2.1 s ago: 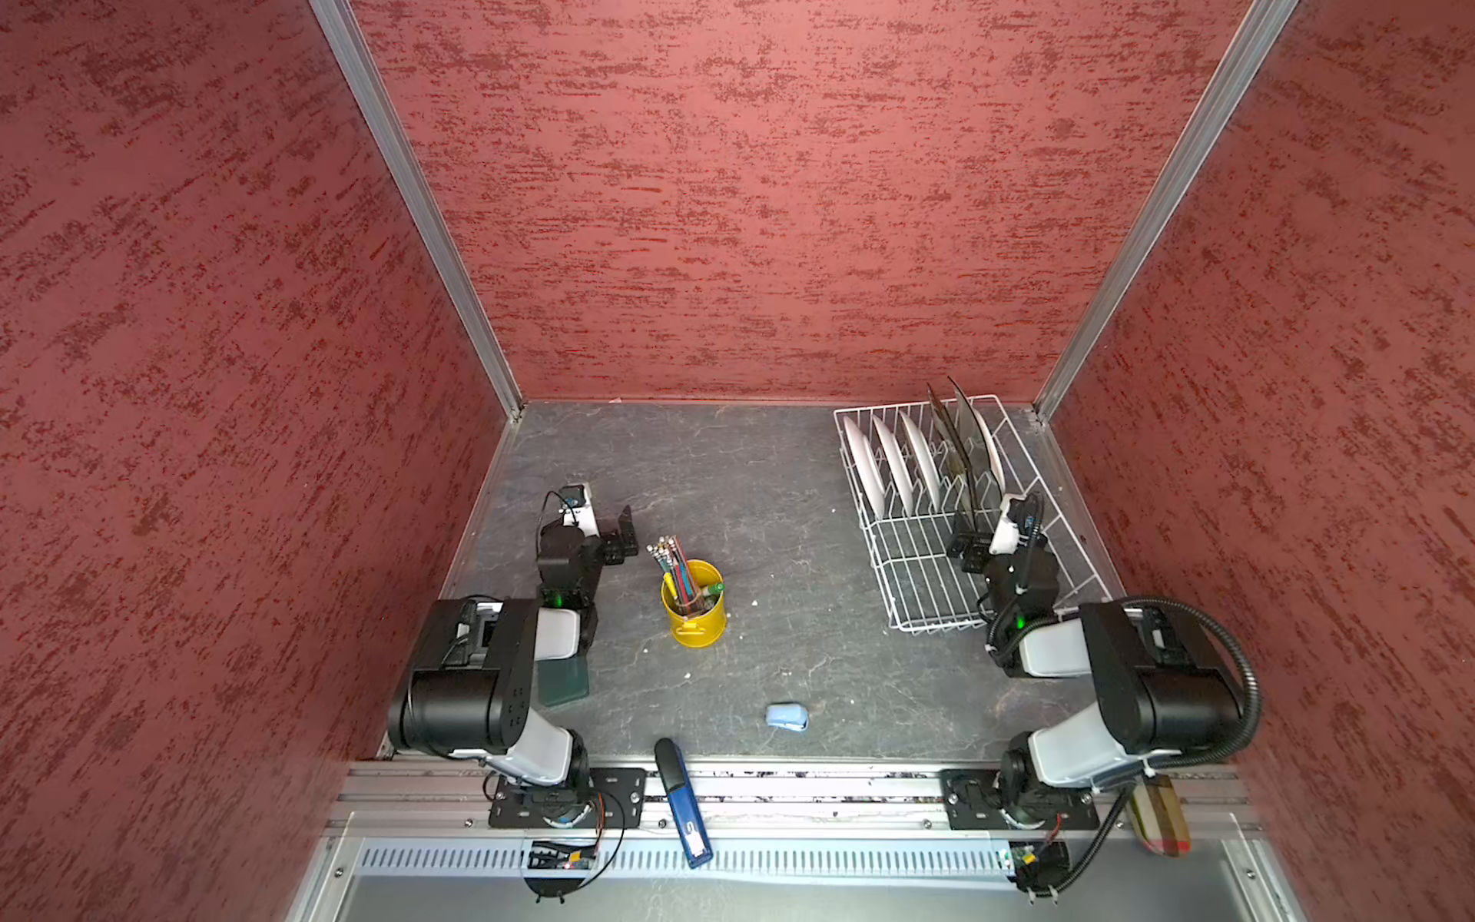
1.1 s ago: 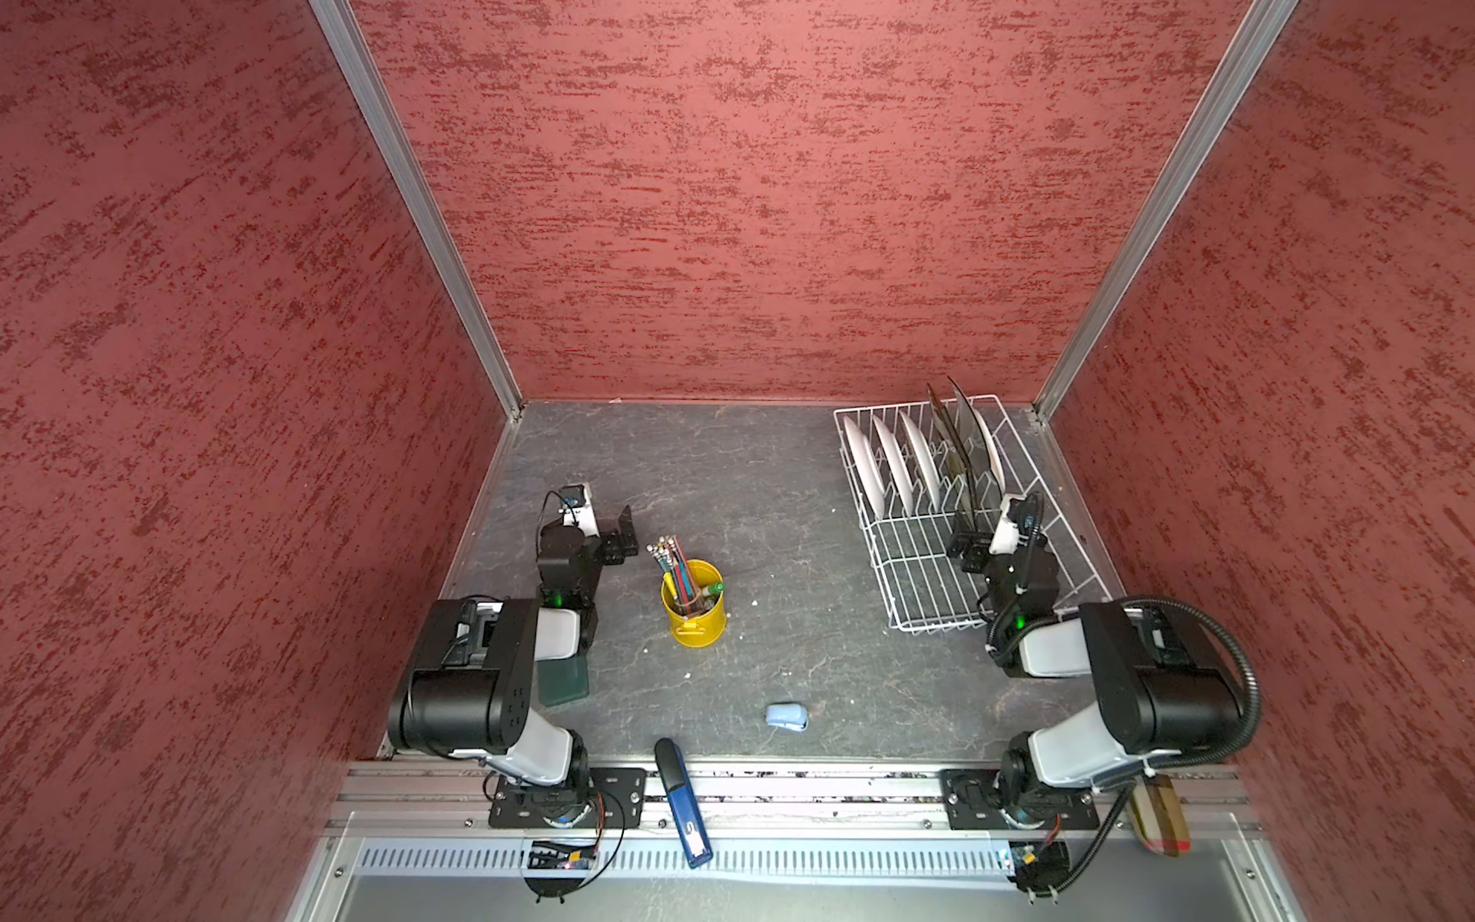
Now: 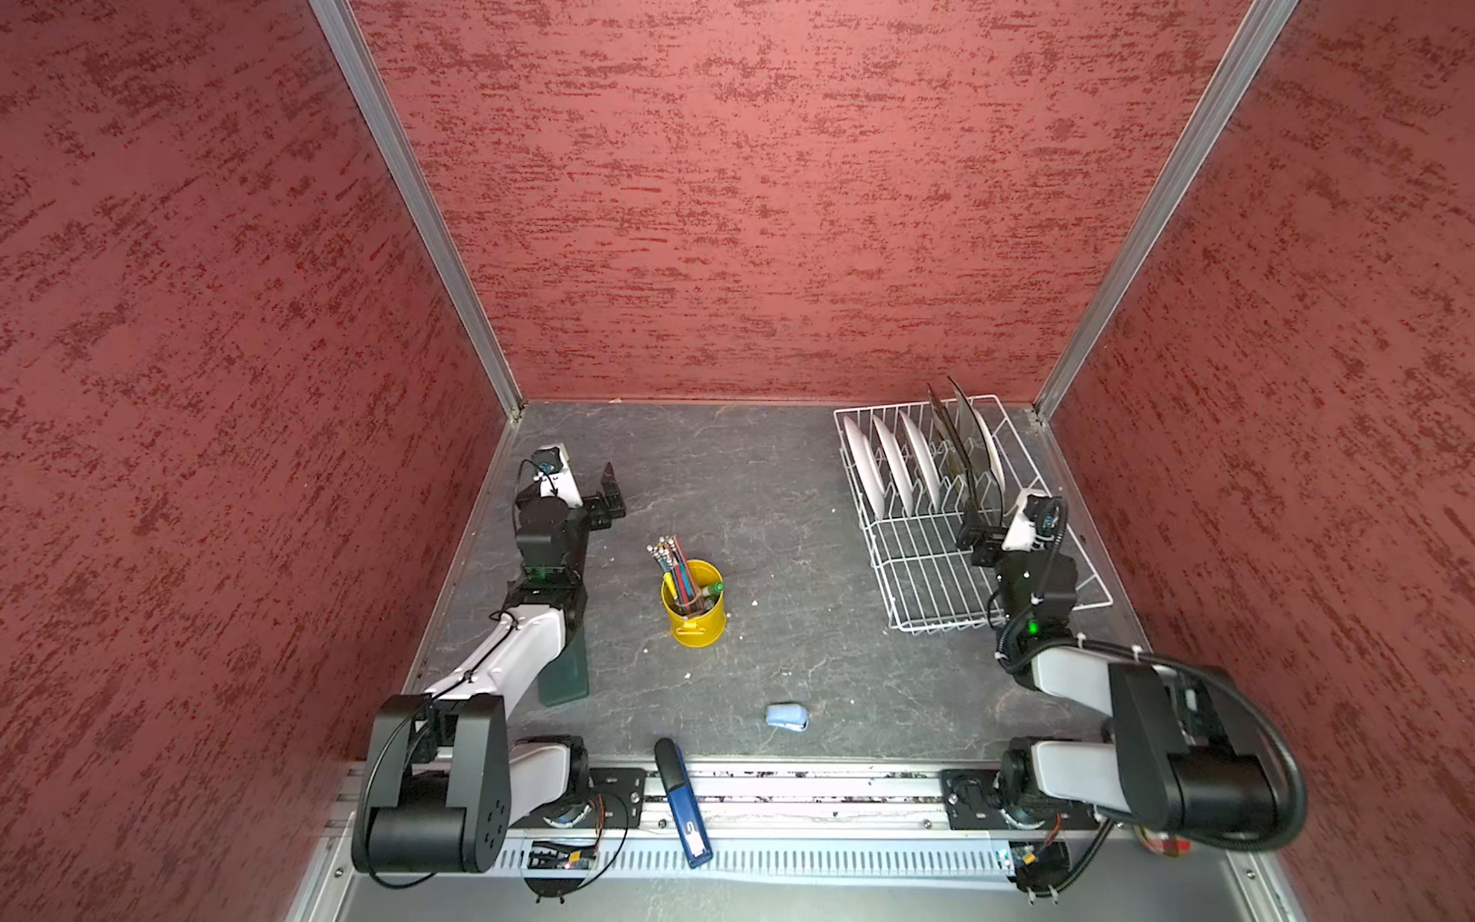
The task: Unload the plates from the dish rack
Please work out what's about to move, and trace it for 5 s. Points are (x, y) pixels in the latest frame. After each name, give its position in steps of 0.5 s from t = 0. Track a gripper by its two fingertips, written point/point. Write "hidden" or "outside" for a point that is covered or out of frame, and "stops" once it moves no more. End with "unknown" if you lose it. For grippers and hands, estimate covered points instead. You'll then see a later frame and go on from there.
robot's left gripper: (550, 475)/(609, 466) (566, 469)/(625, 459) (620, 452)/(678, 449) (659, 448)/(715, 451) (670, 451)/(725, 454) (669, 452)/(723, 454) (662, 454)/(717, 454) (656, 454)/(711, 451) stops
robot's right gripper: (969, 501)/(1027, 508) (984, 503)/(1044, 511) (982, 503)/(1036, 521) (996, 444)/(1057, 467) (986, 464)/(1049, 476) (991, 506)/(1047, 505) (990, 497)/(1032, 490) (988, 469)/(1021, 462) (981, 470)/(1009, 462) stops

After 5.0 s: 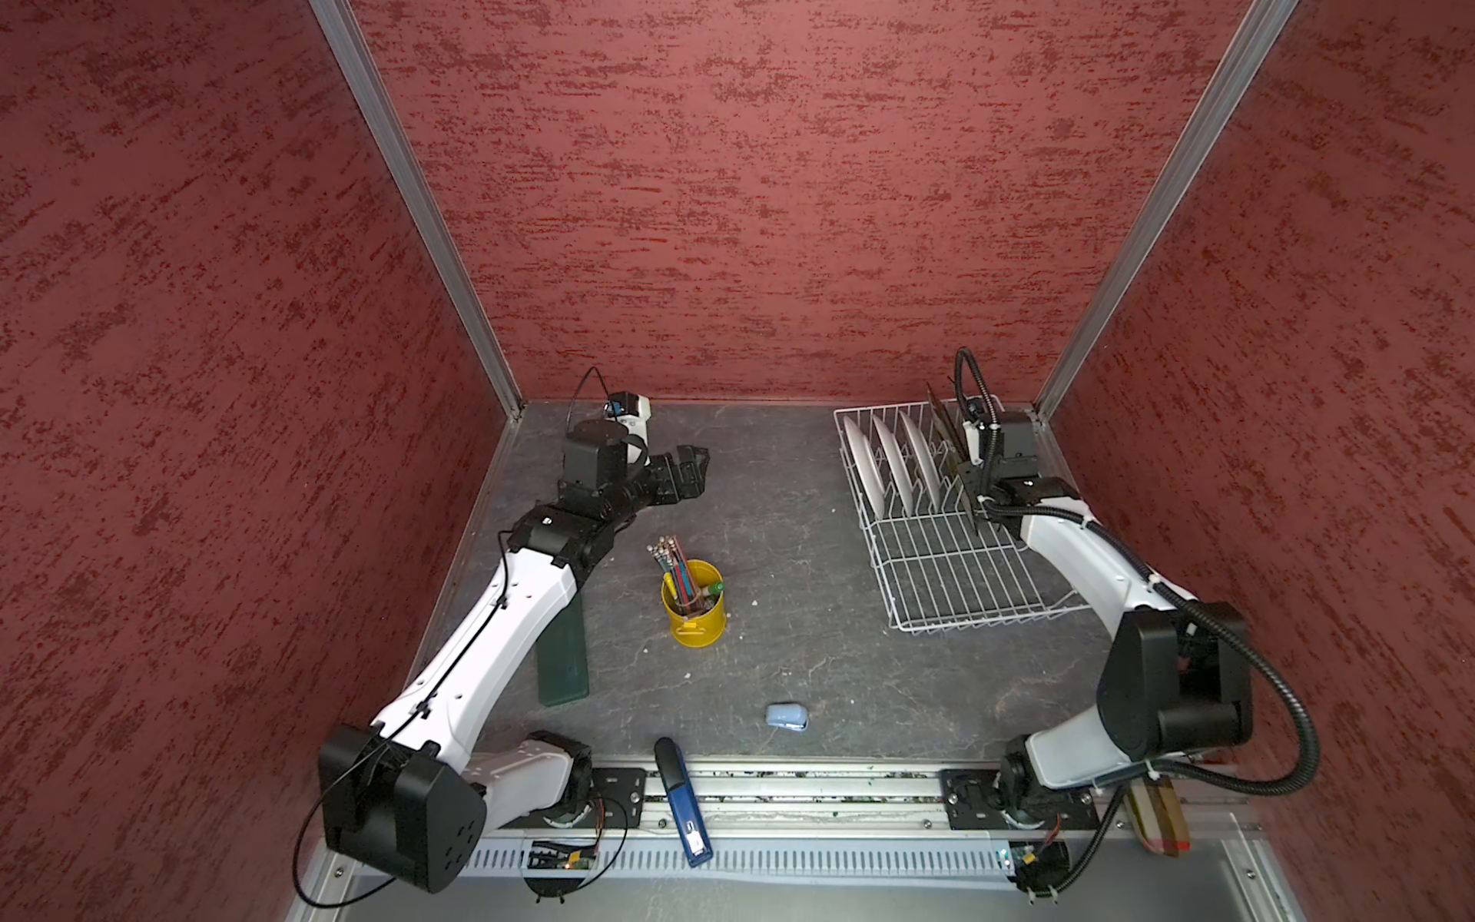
white square plate: (982, 452) (982, 452) (982, 452) (982, 449) (987, 443) (993, 431) (999, 400) (1006, 368) (1012, 337) (944, 346) (885, 352)
robot's left gripper: (652, 461)/(706, 455) (650, 464)/(704, 458) (649, 465)/(704, 458) (650, 465)/(704, 459) (649, 469)/(703, 462) (648, 469)/(702, 461) (648, 470)/(702, 461) (651, 471)/(705, 463) (653, 472)/(707, 463) (663, 475)/(709, 461) (693, 461)/(732, 453)
robot's right gripper: (988, 462)/(999, 459) (993, 460)/(998, 458) (995, 459)/(999, 458) (1000, 458)/(1004, 457) (1007, 446)/(1010, 445) (1014, 436)/(1018, 435) (1032, 418)/(1036, 417) (1071, 362)/(1076, 361) (1058, 341)/(1063, 341) (1006, 352)/(1009, 352) (942, 348)/(943, 349)

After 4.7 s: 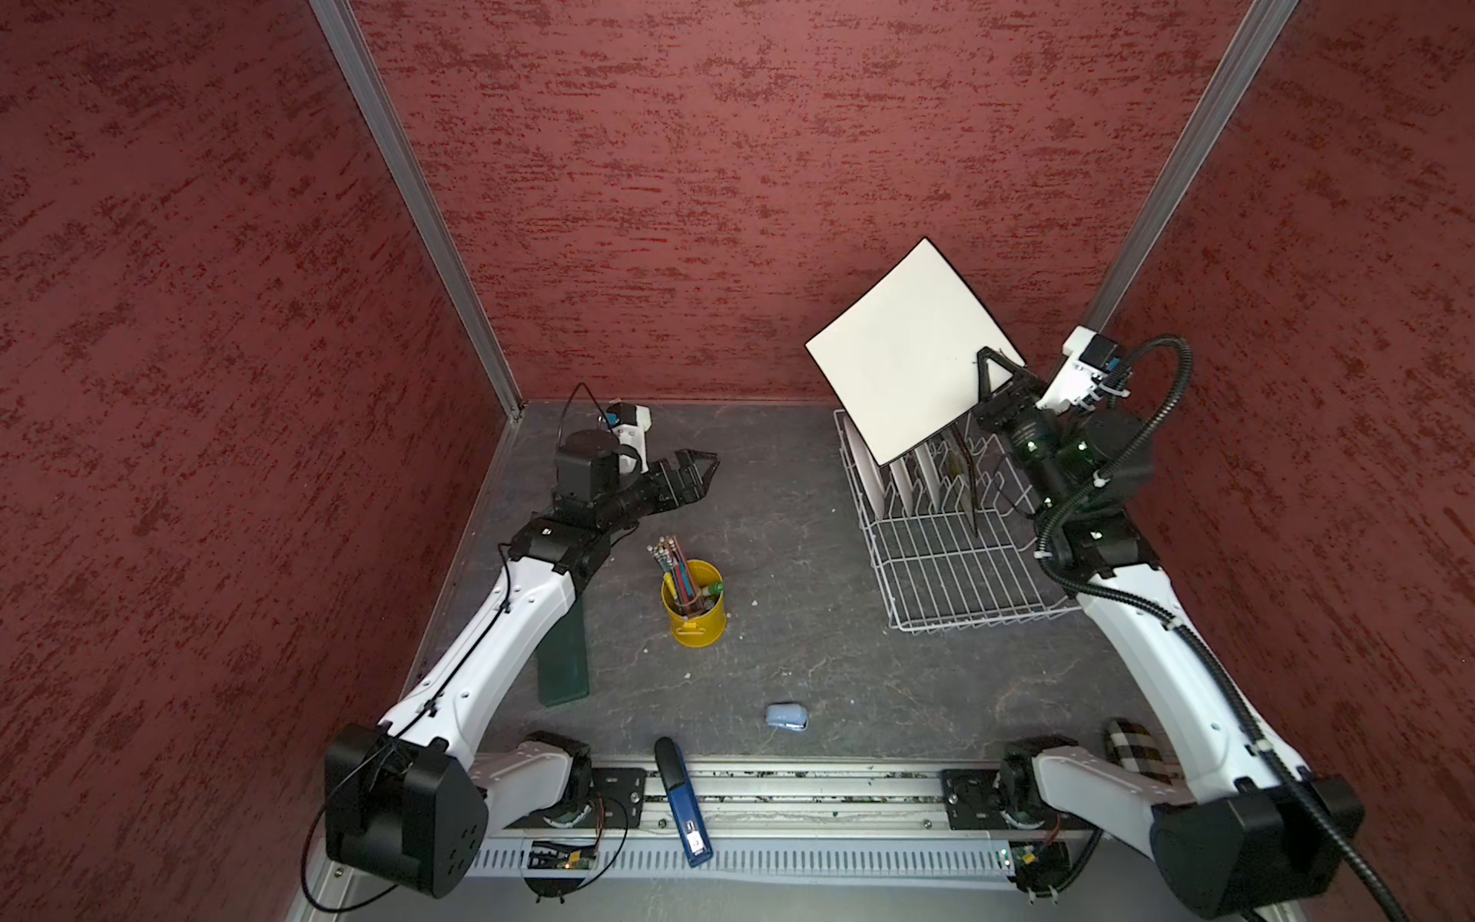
white square plate: (915, 350) (865, 353) (823, 360) (789, 377) (747, 399) (730, 403) (728, 394) (721, 396) (716, 406) (706, 415) (685, 421)
robot's left gripper: (672, 472)/(716, 460) (703, 448)/(737, 441) (715, 434)/(731, 423) (714, 425)/(724, 413) (695, 422)/(696, 413) (691, 418)/(691, 412) (690, 417)/(690, 410) (688, 420)/(688, 415) (684, 427)/(684, 425) (678, 436)/(678, 433) (656, 442)/(656, 439)
robot's right gripper: (981, 350)/(982, 351) (916, 352)/(917, 353) (897, 358)/(897, 359) (866, 371)/(867, 372) (820, 392)/(820, 392) (802, 396)/(802, 396) (803, 393)/(803, 394) (798, 395)/(799, 395) (797, 394)/(799, 397) (799, 393)/(803, 397) (813, 388)/(817, 395)

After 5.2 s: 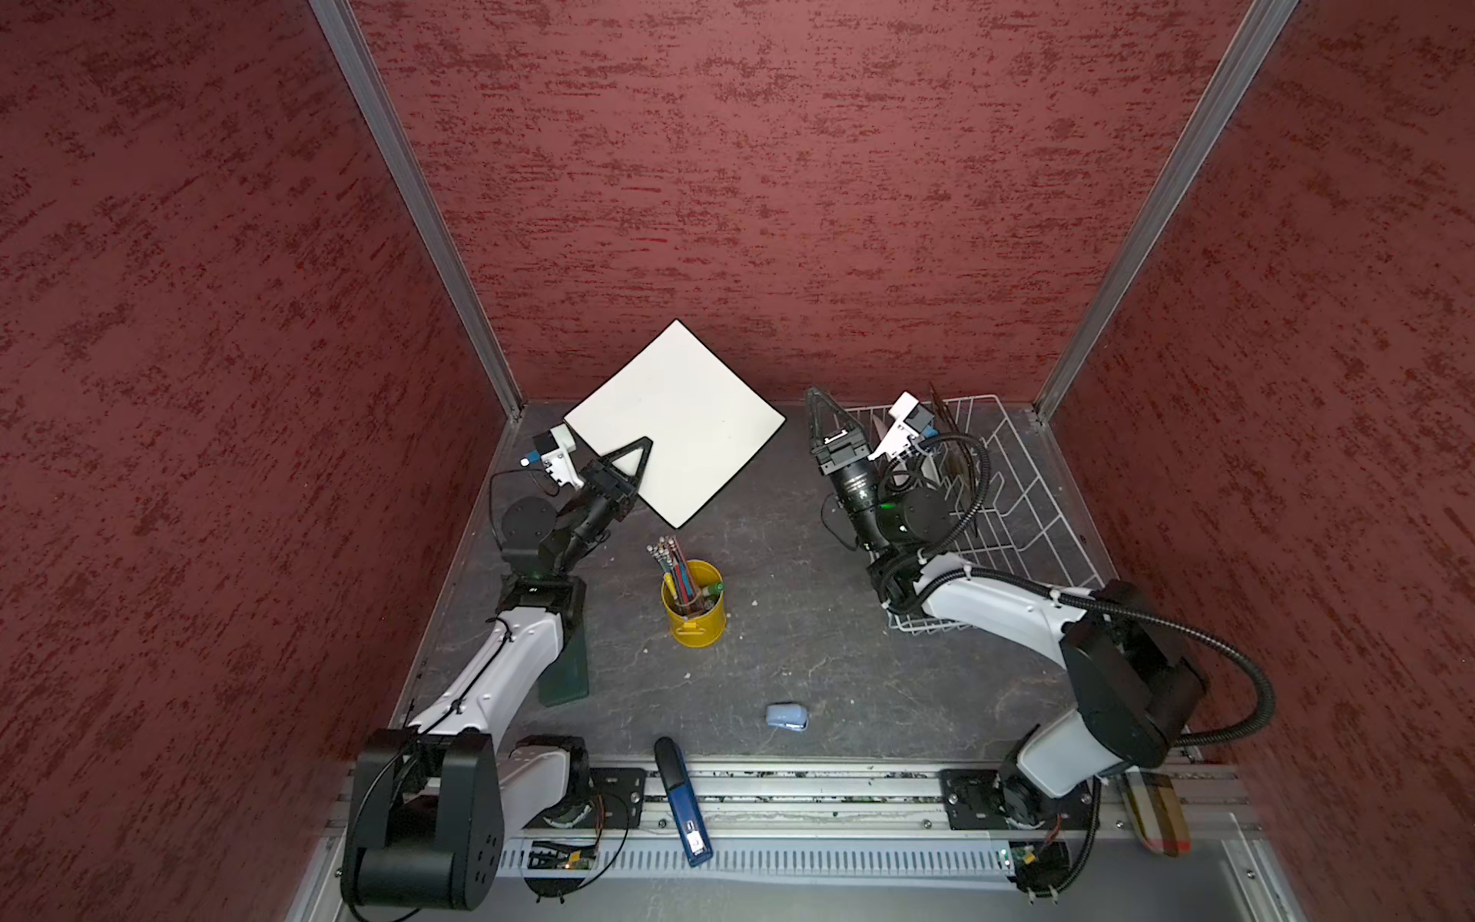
white square plate: (675, 424) (632, 438) (589, 456) (566, 474) (565, 483) (572, 491) (574, 470) stops
robot's left gripper: (647, 443)/(647, 440) (597, 447)/(597, 444) (566, 477)/(567, 472) (555, 505)/(555, 499) (554, 506)/(554, 500) (558, 512)/(558, 506) (557, 491)/(557, 486) (560, 487)/(559, 482) (563, 486)/(561, 473) (565, 492)/(560, 461) (565, 496)/(559, 456)
robot's right gripper: (811, 389)/(815, 397) (800, 393)/(810, 403) (779, 397)/(800, 408) (783, 400)/(806, 410) (785, 406)/(809, 417) (793, 405)/(816, 416) (798, 406)/(821, 417) (798, 409)/(822, 420) (803, 411)/(828, 424) (810, 413)/(835, 426) (816, 415)/(841, 428)

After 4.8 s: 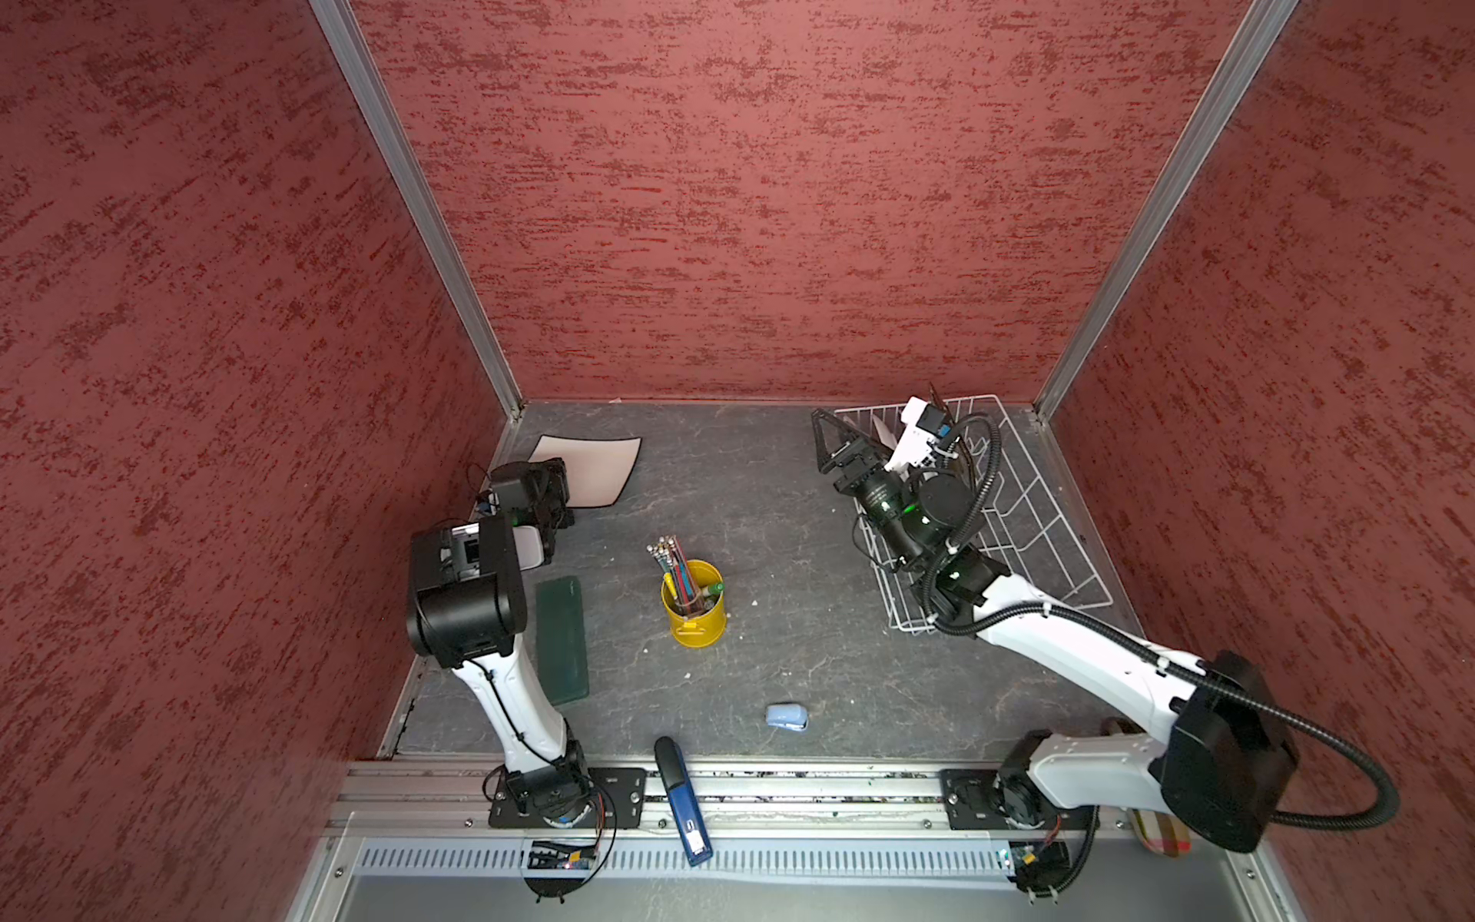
robot's left gripper: (566, 495)/(559, 459) (567, 505)/(560, 463) (566, 519)/(560, 473) (561, 528)/(557, 479) (556, 524)/(552, 474) (556, 489)/(568, 443) (601, 450)/(641, 423) (618, 448)/(664, 429) (618, 450)/(664, 431) (626, 455)/(672, 436) (628, 456)/(675, 438)
robot's right gripper: (814, 415)/(839, 427) (818, 417)/(843, 430) (821, 419)/(846, 432) (835, 424)/(859, 437) (832, 432)/(867, 446) (847, 403)/(905, 410) (905, 428)/(975, 427) (948, 446)/(1015, 447) (948, 468)/(993, 467) (956, 464)/(984, 463) (958, 459)/(977, 459)

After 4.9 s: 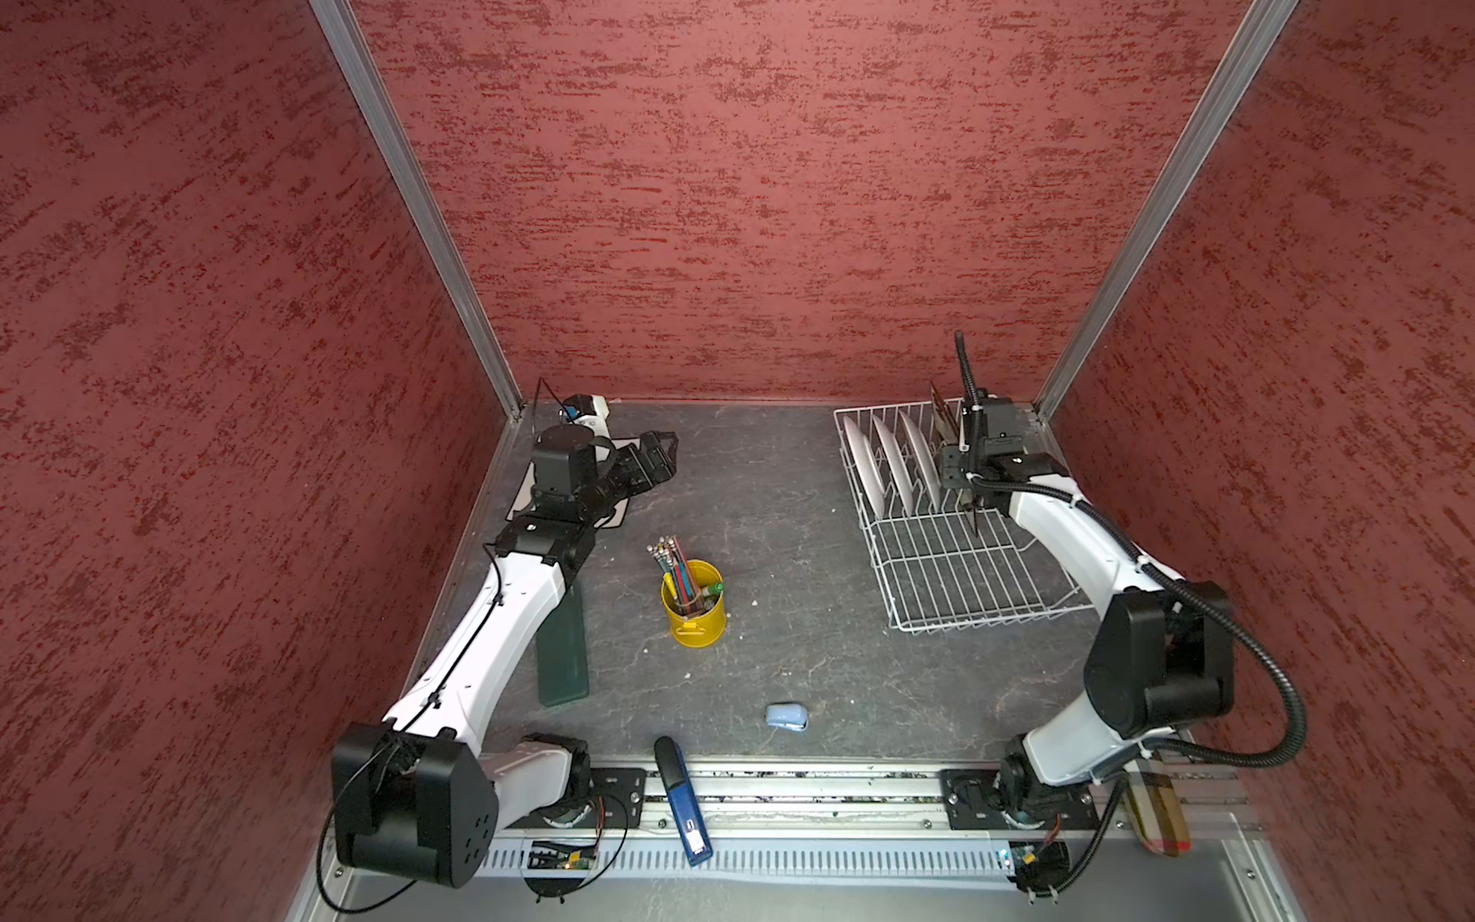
floral square plate: (956, 456) (958, 456) (960, 456) (962, 457) (967, 459) (971, 457) (971, 444) (969, 418) (951, 390) (906, 385) (864, 394)
robot's right gripper: (957, 461)/(978, 460) (970, 455)/(981, 454) (971, 455)/(979, 455) (972, 459)/(980, 458) (977, 466)/(984, 466) (983, 462)/(990, 462) (990, 453)/(998, 452) (993, 431)/(1001, 431) (977, 413)/(985, 414) (942, 414)/(947, 415) (901, 415)/(903, 417)

